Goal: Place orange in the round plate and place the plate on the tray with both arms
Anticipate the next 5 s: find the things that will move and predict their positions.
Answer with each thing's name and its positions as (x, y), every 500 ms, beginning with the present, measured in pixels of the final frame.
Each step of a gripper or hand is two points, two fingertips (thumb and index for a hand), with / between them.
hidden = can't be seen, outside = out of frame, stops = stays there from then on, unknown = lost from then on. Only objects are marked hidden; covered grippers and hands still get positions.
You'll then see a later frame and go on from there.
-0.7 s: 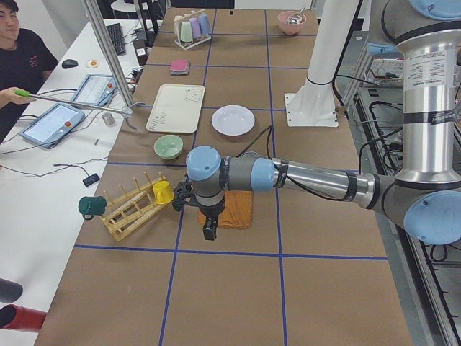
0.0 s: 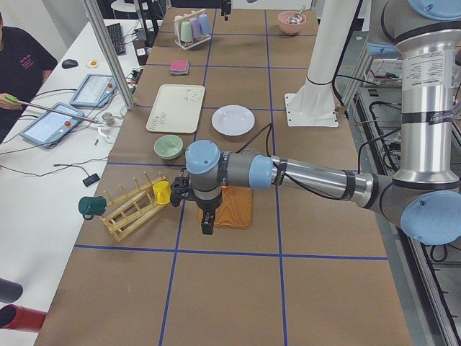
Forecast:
orange: hidden (223, 180) (223, 180) (223, 180) (223, 180) (223, 180) (220, 166) (217, 148) (223, 125) (228, 121) (231, 118)
left gripper: (207, 234)/(208, 226) (204, 220)/(206, 213) (209, 204)/(210, 197) (215, 188)/(216, 181) (219, 183)/(219, 175) (221, 187)/(221, 178) (219, 174)/(219, 164) (216, 156)/(216, 146) (223, 132)/(223, 123) (227, 128)/(227, 119) (230, 125)/(230, 116)
right gripper: (226, 21)/(226, 17) (227, 39)/(227, 35) (233, 55)/(233, 51) (240, 70)/(241, 66) (244, 79)/(245, 74) (245, 80)/(246, 76) (244, 85)/(244, 81) (242, 91)/(241, 87) (235, 98)/(234, 93) (234, 100)/(233, 95) (233, 102)/(232, 98)
person's hand: (16, 99)/(21, 107) (8, 78)/(11, 85) outside outside outside outside outside outside outside outside outside

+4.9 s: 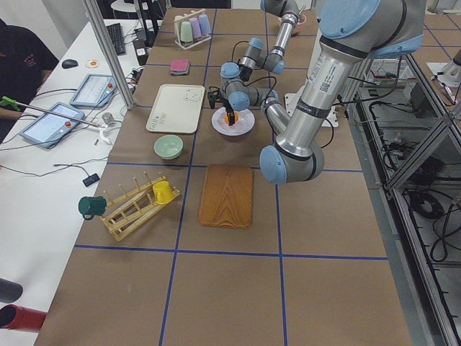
orange: (231, 118) (233, 120) (235, 123) (236, 126) hidden hidden (175, 103) stops
round white plate: (233, 120) (232, 123) (232, 125) (230, 126) (215, 116) (200, 105) (185, 99) (183, 101) stops
left gripper: (231, 125)/(231, 115) (225, 127)/(226, 118) (219, 129)/(220, 121) (213, 131)/(214, 124) (207, 140)/(208, 133) (201, 148)/(202, 141) (199, 151)/(201, 144) (199, 152)/(200, 144) (199, 153)/(200, 145) (194, 176)/(197, 169) (188, 201)/(193, 195)
right gripper: (233, 102)/(232, 97) (233, 105)/(232, 101) (232, 108)/(232, 105) (231, 110)/(231, 107) (219, 100)/(218, 98) (206, 91)/(206, 89) (196, 87)/(195, 85) (194, 89)/(193, 86) (204, 88)/(202, 85) (204, 65)/(203, 61) (201, 38)/(201, 34)

